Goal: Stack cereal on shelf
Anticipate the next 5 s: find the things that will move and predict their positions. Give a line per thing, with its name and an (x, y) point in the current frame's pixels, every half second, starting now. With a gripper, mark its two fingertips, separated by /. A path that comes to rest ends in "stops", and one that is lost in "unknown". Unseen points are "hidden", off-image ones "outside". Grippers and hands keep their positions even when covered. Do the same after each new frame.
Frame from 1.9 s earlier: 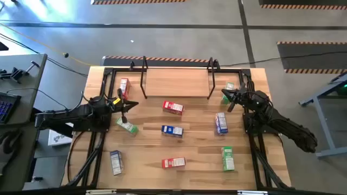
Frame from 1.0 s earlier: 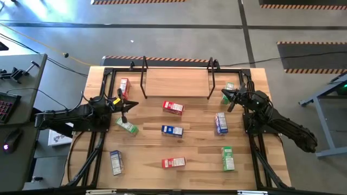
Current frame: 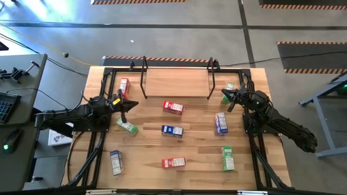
robot's left gripper: (139, 103)/(139, 103) (138, 101)/(138, 101) (136, 95)/(136, 95) (137, 95)/(137, 95) (138, 95)/(138, 96) (139, 96)/(140, 97) (137, 92)/(138, 93) (136, 91)/(136, 93) (149, 95)/(149, 95) (169, 100)/(169, 101) (175, 106)/(175, 111)

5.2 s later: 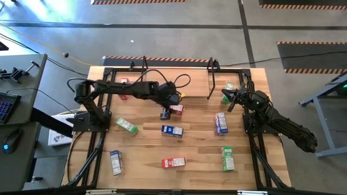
red cereal box: (173, 108) (173, 107) (173, 107) (179, 102) (185, 89) (181, 78) (180, 78) (180, 80) (178, 80) (173, 82) (174, 83)
robot's left gripper: (177, 105)/(176, 112) (174, 99)/(173, 108) (172, 105)/(171, 112) (178, 102)/(177, 107) (185, 88)/(185, 93) (180, 78)/(182, 82) (178, 76)/(180, 82) (179, 78)/(180, 82) (173, 78)/(174, 83) (170, 80)/(172, 86) (172, 77)/(174, 84)

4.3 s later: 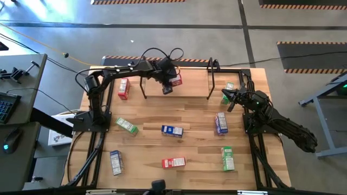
red cereal box: (172, 81) (173, 82) (174, 83) (175, 84) (174, 83) (175, 82) (181, 76) (184, 77) (183, 76) (181, 77) (179, 78)
robot's left gripper: (170, 80)/(172, 85) (170, 79)/(172, 86) (176, 75)/(178, 82) (179, 77)/(180, 84) (177, 74)/(179, 81) (178, 77)/(180, 84) (183, 72)/(184, 74) (184, 72)/(185, 75) (184, 71)/(184, 74) (184, 72)/(183, 75) (176, 74)/(176, 77)
robot's right gripper: (222, 90)/(222, 90) (222, 90)/(222, 90) (222, 90)/(222, 90) (222, 90)/(222, 90) (222, 90)/(222, 90) (222, 90)/(222, 90) (222, 90)/(222, 90) (222, 90)/(222, 90) (222, 90)/(222, 90) (223, 88)/(223, 88) (228, 83)/(228, 83)

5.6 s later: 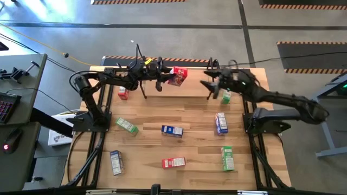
red cereal box: (177, 76) (177, 77) (177, 79) (173, 77) (182, 67) (191, 68) stops
robot's left gripper: (176, 71)/(176, 74) (176, 72)/(176, 75) (175, 74)/(175, 77) (171, 71)/(170, 76) (160, 77)/(159, 82) (157, 84)/(156, 89) (157, 85)/(156, 89) (158, 85)/(157, 88) (166, 75)/(166, 75) (177, 65)/(177, 65) (181, 64)/(181, 64)
robot's right gripper: (199, 81)/(202, 72) (182, 78)/(184, 68) (178, 81)/(180, 72) (177, 79)/(178, 74) (187, 69)/(188, 63) (195, 71)/(196, 66) (193, 73)/(194, 68) (193, 72)/(194, 64) (196, 62)/(197, 56) (200, 70)/(201, 69) (199, 69)/(199, 69)

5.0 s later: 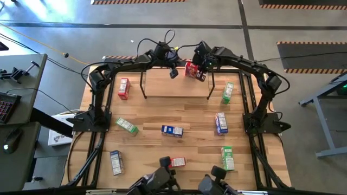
robot's left gripper: (181, 64)/(181, 64) (181, 63)/(181, 63) (183, 65)/(184, 65) (185, 67)/(185, 67) (184, 70)/(184, 70) (186, 68)/(186, 68) (186, 69)/(186, 69) (169, 59)/(169, 59) (161, 60)/(161, 60) (158, 63)/(158, 63) (158, 63)/(158, 63)
robot's right gripper: (199, 69)/(199, 69) (198, 69)/(198, 69) (196, 69)/(196, 69) (195, 69)/(195, 69) (197, 68)/(197, 68) (201, 66)/(201, 66) (192, 66)/(192, 66) (186, 67)/(186, 67) (189, 64)/(189, 64) (193, 67)/(193, 67) (191, 68)/(191, 68)

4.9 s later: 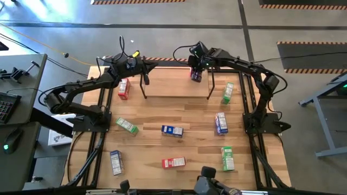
blue cereal box: (172, 131) (172, 131) (172, 131) (172, 131) (172, 132) (171, 135) (170, 137) (168, 137) stops
robot's left gripper: (158, 63)/(158, 63) (156, 64)/(156, 64) (156, 78)/(156, 78) (157, 87)/(157, 87) (158, 91)/(158, 91) (158, 91)/(158, 91) (158, 92)/(158, 92) (158, 94)/(158, 94) (159, 96)/(159, 96) (159, 97)/(159, 97) (159, 108)/(159, 108)
robot's right gripper: (192, 69)/(192, 69) (189, 70)/(189, 70) (186, 88)/(186, 88) (182, 128)/(183, 119) (176, 136)/(179, 126) (176, 137)/(178, 126) (174, 135)/(175, 125) (184, 143)/(185, 134) (182, 143)/(182, 141) (179, 132)/(179, 130) (176, 145)/(176, 141)

